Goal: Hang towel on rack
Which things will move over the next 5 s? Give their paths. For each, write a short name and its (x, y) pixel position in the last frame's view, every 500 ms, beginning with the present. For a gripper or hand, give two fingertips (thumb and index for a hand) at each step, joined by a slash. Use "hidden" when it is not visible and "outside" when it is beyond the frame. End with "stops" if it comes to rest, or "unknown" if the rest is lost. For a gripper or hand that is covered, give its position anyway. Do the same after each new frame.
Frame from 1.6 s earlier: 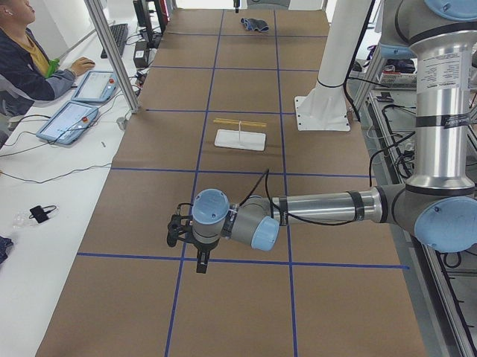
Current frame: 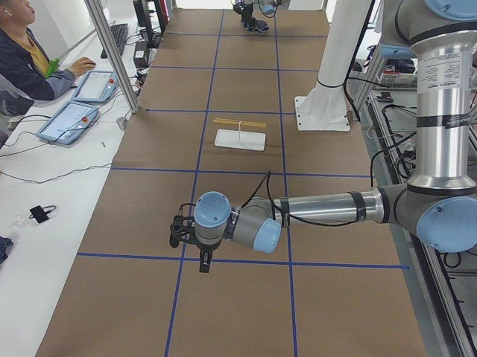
grey and blue towel: (255, 25) (254, 24) (252, 24) (248, 25) (232, 32) (229, 49) (231, 68) (229, 72) (225, 72) stops
hand (farther from the camera) on the right: (89, 65)/(96, 64) (99, 54)/(106, 53) (110, 43)/(116, 41) (118, 33)/(125, 32) (118, 33)/(125, 32) (118, 33)/(125, 32) (118, 33)/(125, 32) (111, 42)/(117, 41) (101, 53)/(107, 52) (91, 64)/(96, 64) (90, 65)/(96, 64)
robot's left gripper: (205, 265)/(208, 238) (205, 265)/(209, 238) (207, 265)/(211, 238) (208, 254)/(213, 228) (198, 215)/(204, 192) (189, 163)/(192, 142) (192, 125)/(195, 105) (208, 103)/(212, 84) (216, 92)/(222, 74) (220, 86)/(229, 69) (220, 90)/(231, 74)
robot's right gripper: (252, 35)/(248, 31) (253, 36)/(251, 34) (248, 31)/(248, 31) (236, 22)/(236, 22) (230, 19)/(230, 19) (226, 32)/(226, 32) (226, 43)/(227, 43) (225, 49)/(225, 49) (221, 53)/(221, 53) stops

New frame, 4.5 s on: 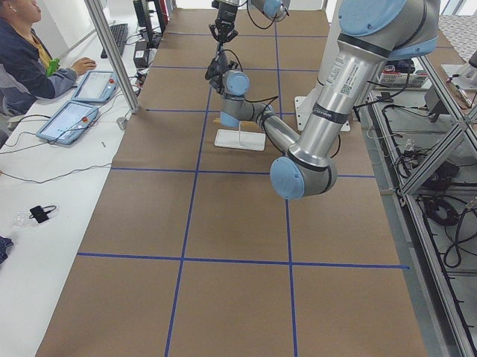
grey and blue towel: (221, 73) (222, 73) (224, 73) (225, 74) (226, 74) (226, 75) (227, 76) (227, 76) (227, 77) (227, 80) (228, 91)
hand (farther from the camera) on the right: (90, 65)/(96, 64) (90, 65)/(96, 64) (92, 61)/(98, 60) (95, 55)/(100, 53) (97, 49)/(103, 46) (94, 56)/(100, 54) (90, 63)/(97, 62) (89, 64)/(96, 63) (89, 64)/(96, 63) (92, 61)/(99, 60) (104, 49)/(111, 48)
robot's left gripper: (220, 86)/(229, 69) (220, 90)/(231, 74) (219, 92)/(231, 77) (217, 93)/(231, 79) (223, 93)/(237, 80) (227, 94)/(241, 81) (229, 94)/(242, 81) (233, 93)/(237, 89) (233, 95)/(236, 92) (234, 96)/(235, 96) (226, 103)/(226, 103)
robot's right gripper: (220, 55)/(221, 55) (221, 56)/(221, 56) (223, 57)/(223, 57) (224, 58)/(225, 58) (224, 60)/(224, 60) (225, 60)/(225, 60) (226, 60)/(226, 60) (226, 60)/(227, 60) (227, 58)/(227, 58) (227, 58)/(227, 58) (221, 57)/(232, 59)

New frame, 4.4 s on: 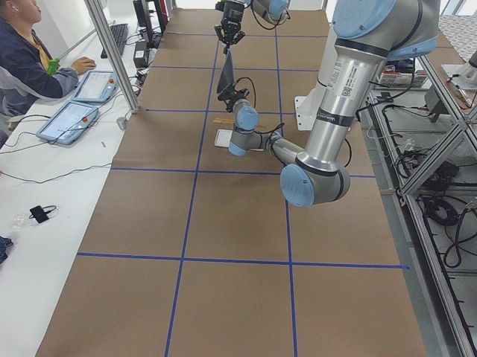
grey and blue towel: (227, 77) (228, 88) (229, 98) (228, 105) (225, 106) (222, 108) (225, 110) (232, 112) (236, 115) (237, 118) (237, 121)
hand (farther from the camera) on the right: (89, 64)/(96, 63) (101, 52)/(108, 51) (113, 41)/(120, 39) (108, 38)/(115, 37) (84, 48)/(90, 49) (59, 57)/(66, 60) (49, 61)/(56, 64) (47, 61)/(54, 63) stops
robot's left gripper: (234, 95)/(235, 95) (228, 101)/(229, 101) (229, 102)/(229, 102) (235, 84)/(235, 83) (229, 88)/(229, 87) (218, 92)/(218, 92) (225, 93)/(225, 93) (234, 99)/(234, 98) (238, 105)/(238, 105) (236, 111)/(236, 110) (236, 117)/(236, 117)
robot's right gripper: (227, 58)/(227, 58) (223, 58)/(230, 59) (216, 55)/(234, 58) stops

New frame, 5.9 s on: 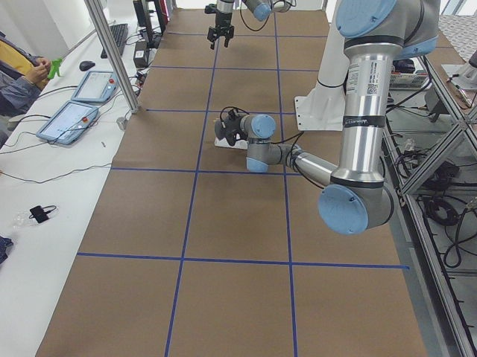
robot's left gripper: (236, 129)/(231, 118) (239, 139)/(230, 122) (229, 147)/(223, 127) (206, 180)/(208, 159) (189, 215)/(197, 196) (197, 237)/(206, 216) (206, 240)/(214, 217) (204, 252)/(215, 229) (203, 253)/(213, 230) (204, 255)/(214, 232) (207, 259)/(217, 235)
robot's right gripper: (215, 53)/(227, 51) (214, 51)/(226, 49) (214, 48)/(226, 46) (215, 42)/(224, 38) (219, 32)/(223, 25) (223, 21)/(224, 13) (229, 17)/(228, 10) (230, 16)/(229, 10) (235, 17)/(234, 11) stops

